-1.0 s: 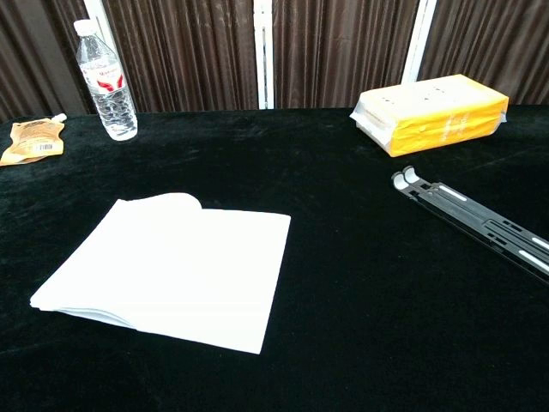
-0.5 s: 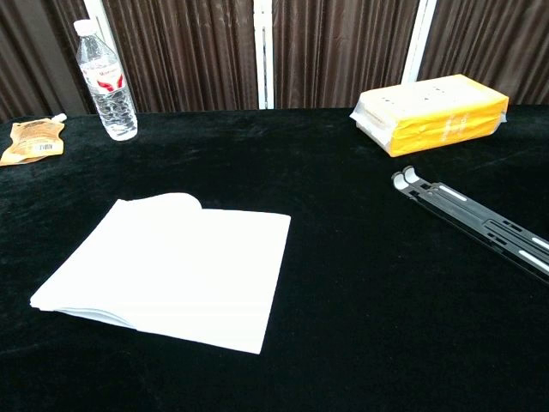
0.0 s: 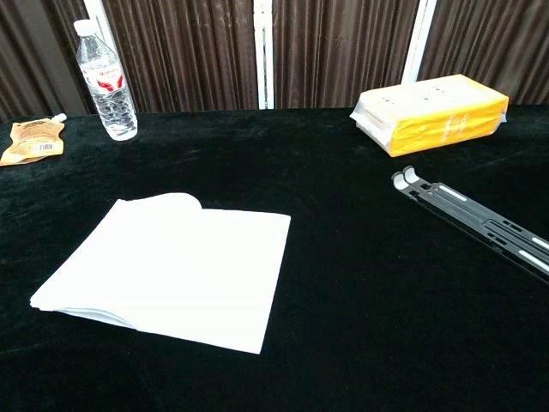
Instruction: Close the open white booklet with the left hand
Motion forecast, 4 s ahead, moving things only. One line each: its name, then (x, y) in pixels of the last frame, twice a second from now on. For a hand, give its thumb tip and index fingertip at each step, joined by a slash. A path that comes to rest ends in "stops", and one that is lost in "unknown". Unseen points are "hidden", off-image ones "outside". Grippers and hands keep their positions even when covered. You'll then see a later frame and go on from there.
white booklet: (175, 269) (175, 269) (175, 269) (175, 268) (173, 264) (182, 261) (212, 266) (219, 274) (219, 276)
left robot hand with orange fingertips: outside (8, 279)/(33, 184) (43, 315)/(102, 220) (59, 314)/(114, 230) (66, 297)/(119, 223) (89, 265)/(142, 192) (139, 230)/(189, 150) (111, 231)/(156, 138) outside

